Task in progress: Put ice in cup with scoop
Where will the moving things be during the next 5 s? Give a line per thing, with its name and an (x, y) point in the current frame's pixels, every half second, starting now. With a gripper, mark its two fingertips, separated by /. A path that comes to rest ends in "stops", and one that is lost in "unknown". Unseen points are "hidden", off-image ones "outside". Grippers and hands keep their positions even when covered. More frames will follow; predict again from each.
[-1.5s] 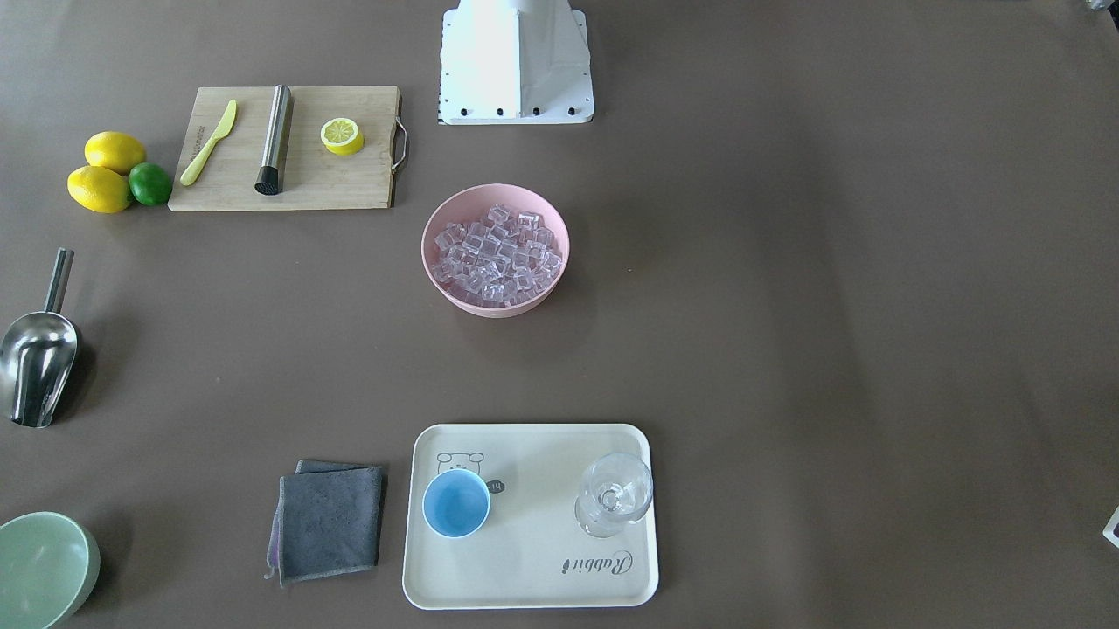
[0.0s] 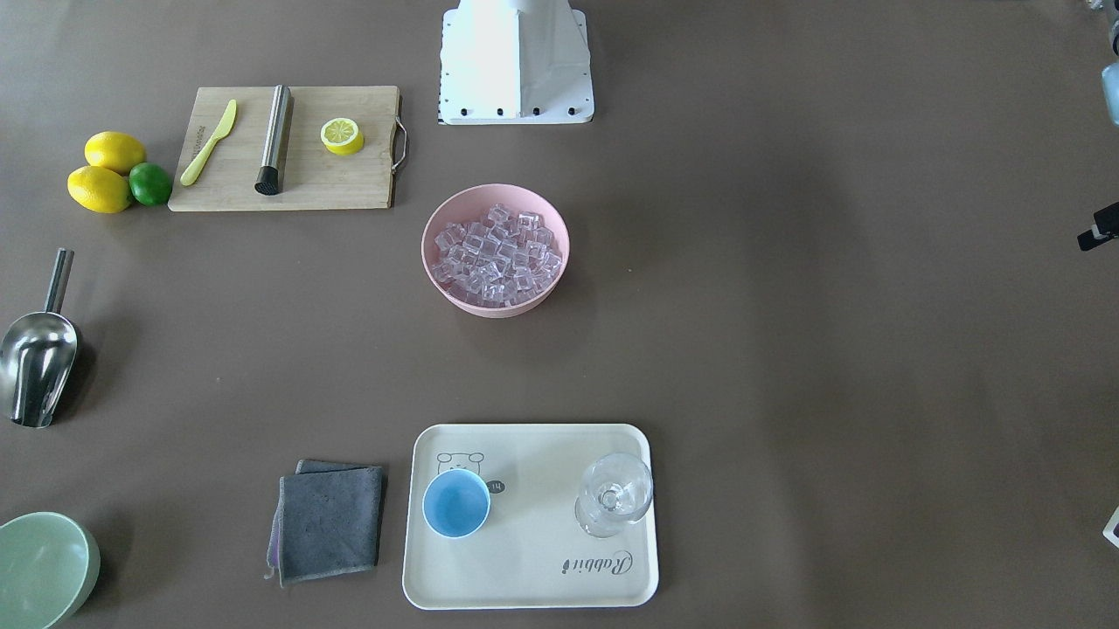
metal scoop: (40, 351) (40, 351) (40, 351) (40, 351) (40, 351) (40, 351) (37, 348) (18, 333) (6, 320) (57, 328) (122, 305)
robot's left gripper: (1115, 263)/(1055, 251) (1044, 293)/(983, 268) (934, 293)/(874, 260) (831, 288)/(778, 247) (755, 274)/(715, 222) (706, 286)/(683, 230) (637, 297)/(627, 243) (595, 304)/(591, 252) (575, 300)/(573, 247) (570, 303)/(564, 251) (563, 300)/(555, 248)
robot's right gripper: outside outside (52, 309)/outside (110, 284)/(51, 284) (116, 272)/(55, 272) (105, 272)/(51, 271) (99, 281)/(67, 281) (68, 271)/(53, 271) (31, 247)/(13, 247) (58, 262)/(39, 267) (134, 250)/(118, 262)

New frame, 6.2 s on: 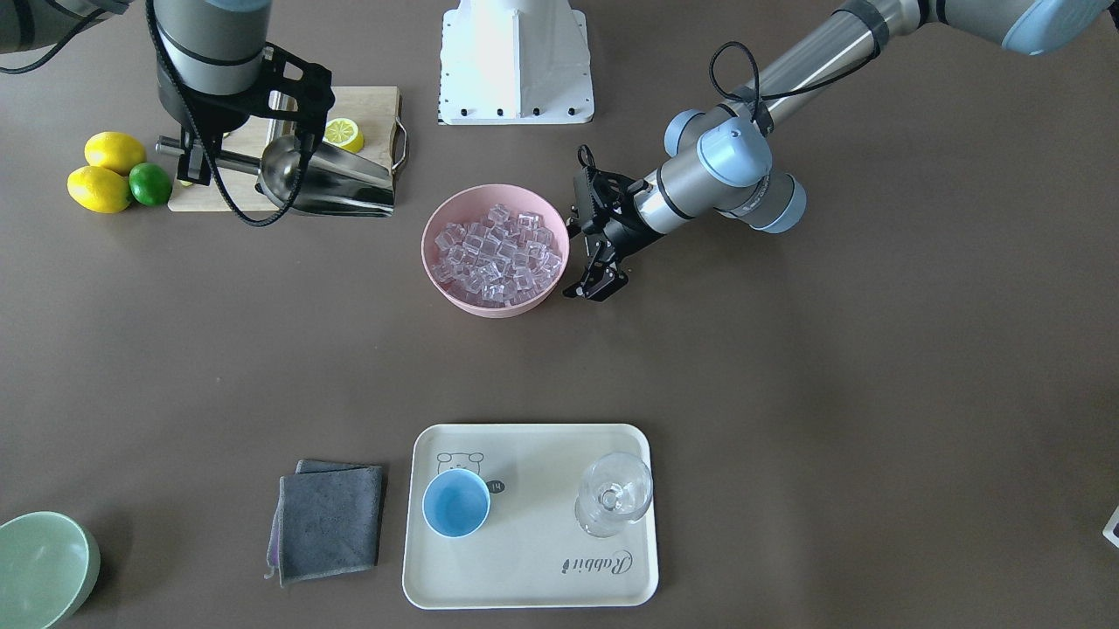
metal scoop: (310, 176) (343, 196) (367, 211) (388, 224) (405, 236) (419, 247) (431, 256) (434, 261) (428, 262) (434, 265) (450, 269)
clear ice cube: (488, 273) (488, 273) (488, 273) (488, 273) (490, 273) (494, 273) (497, 273) (496, 276) (492, 281) (496, 285) (507, 289)
clear ice cube: (495, 292) (495, 292) (495, 292) (495, 292) (496, 292) (499, 292) (502, 293) (504, 296) (504, 303) (501, 318) (498, 340)
clear ice cube: (521, 280) (521, 280) (521, 280) (521, 280) (522, 280) (524, 280) (525, 281) (525, 285) (522, 288) (526, 306) (535, 334)
clear ice cube: (546, 266) (546, 266) (546, 266) (546, 266) (546, 267) (547, 268) (547, 269) (544, 271) (540, 276) (547, 292) (562, 317)
robot's right gripper: (203, 159)/(200, 175) (235, 179)/(233, 196) (270, 187)/(269, 203) (292, 192)/(291, 209) (312, 204)/(310, 220) (329, 213)/(328, 229) (343, 223)/(341, 238) (345, 234)/(342, 248) (338, 240)/(334, 254) (349, 241)/(344, 254) (372, 250)/(366, 262)

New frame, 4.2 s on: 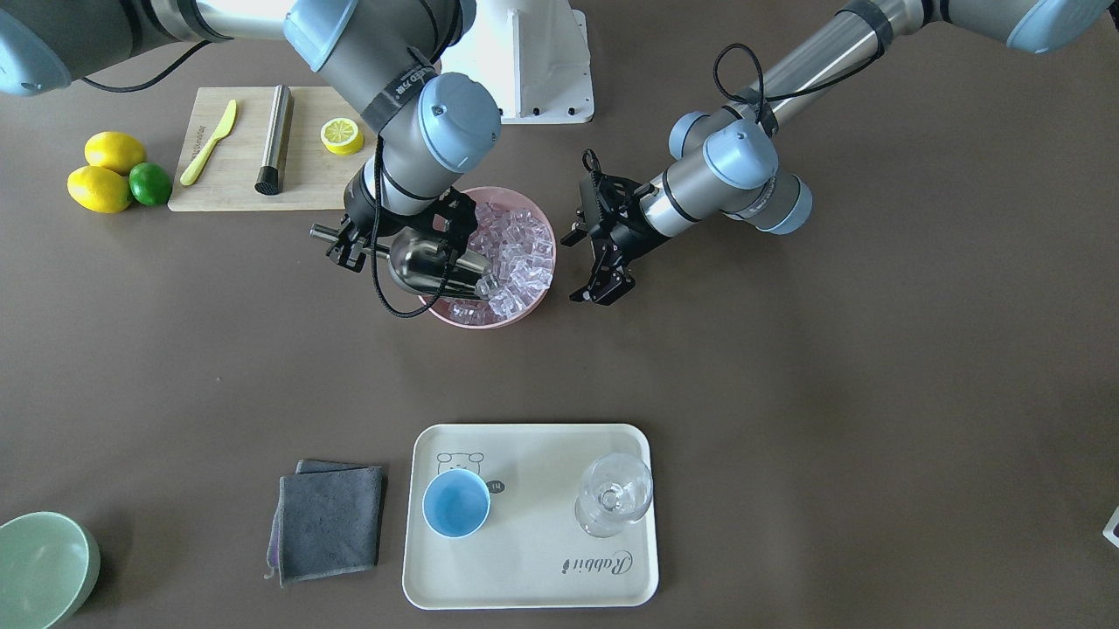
metal scoop: (425, 262) (441, 267) (457, 271) (469, 266) (439, 273) (382, 292) (334, 321) (324, 391) (323, 437) (335, 437) (348, 437)
clear ice cube: (490, 283) (501, 287) (512, 290) (522, 285) (477, 286) (391, 298) (321, 318) (315, 372) (311, 407) hidden hidden
clear ice cube: (504, 306) (500, 328) (496, 350) stops
clear ice cube: (521, 290) (530, 318) (539, 346) (542, 356) stops
clear ice cube: (539, 278) (553, 303) (568, 328) (573, 337) stops
robot's left gripper: (570, 303)/(561, 251) (571, 303)/(562, 252) (571, 303)/(562, 252) (572, 304)/(563, 253) (572, 305)/(563, 253) (576, 309)/(567, 257) (603, 323)/(586, 269) (687, 337)/(654, 284) (858, 346)/(798, 302) (1013, 313)/(943, 283) outside/(1086, 234)
robot's right gripper: (340, 241)/(336, 254) (361, 244)/(356, 256) (376, 252)/(369, 263) (392, 251)/(385, 262) (380, 229)/(374, 240) (328, 248)/(318, 260) (277, 287)/(263, 299) (267, 315)/(252, 326) (291, 351)/(274, 362) (290, 359)/(273, 371) (288, 337)/(272, 350)

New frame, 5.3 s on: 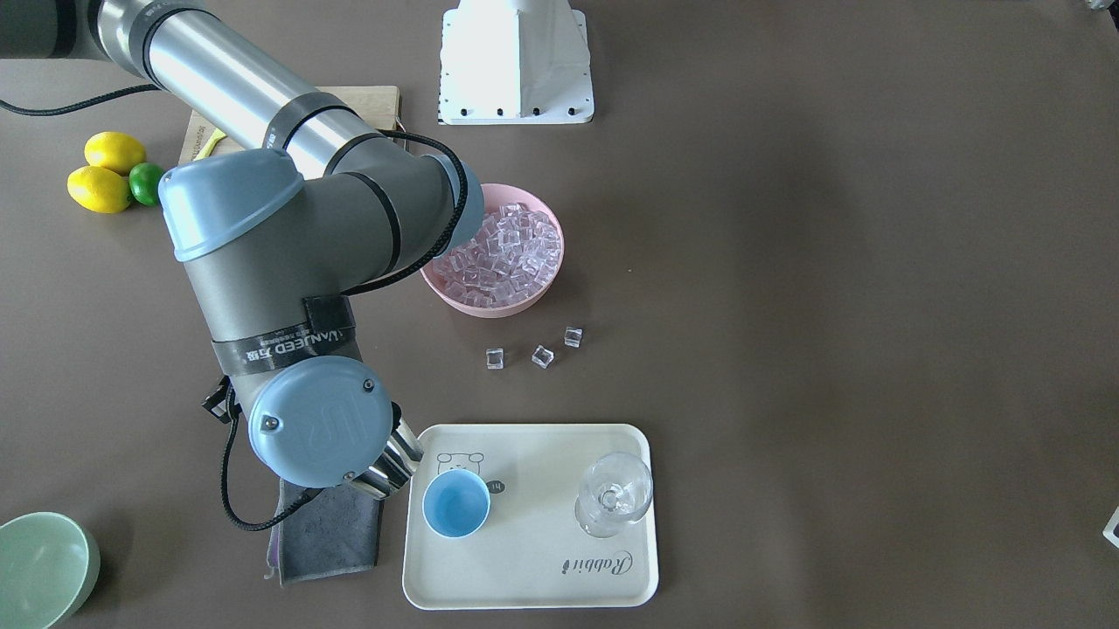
metal scoop: (355, 437) (370, 439) (315, 434) (228, 425) (142, 416) (95, 397) (60, 375) (25, 354) (32, 359) (44, 367) (44, 367)
robot's right gripper: (274, 338)/(258, 351) (278, 338)/(263, 353) (286, 338)/(272, 353) (228, 339)/(212, 354) (95, 325)/(75, 338) (68, 263)/(46, 268) (60, 230)/(41, 232) (63, 268)/(47, 269) (84, 290)/(69, 291) (97, 294)/(73, 296) (95, 296)/(36, 302)

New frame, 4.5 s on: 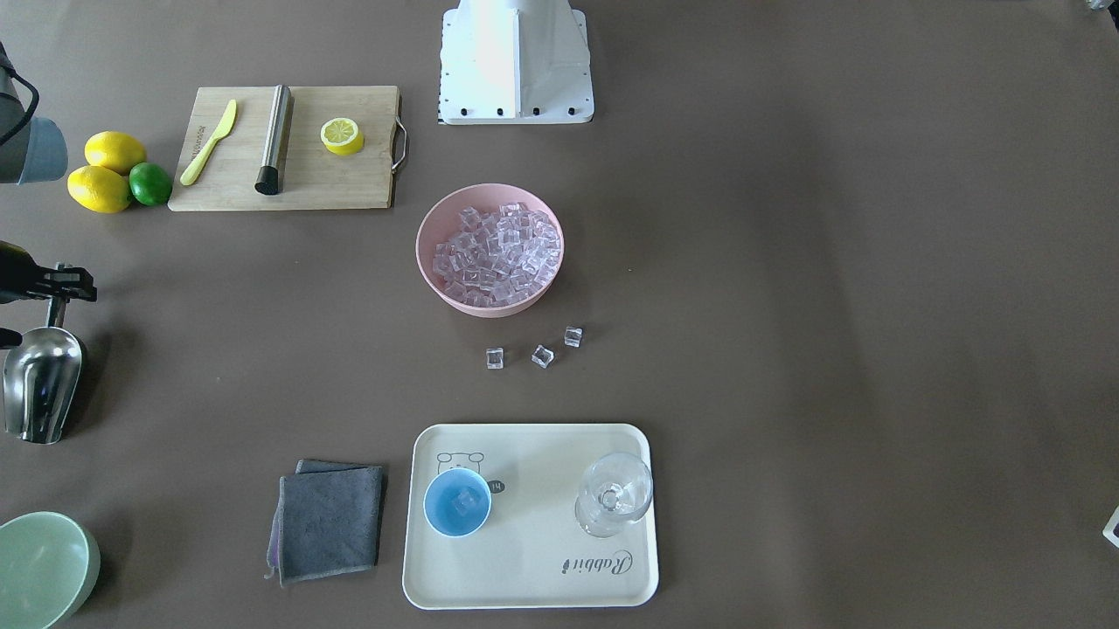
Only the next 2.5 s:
robot's right gripper: (96, 294)/(74, 296) (96, 296)/(39, 302) outside outside outside outside

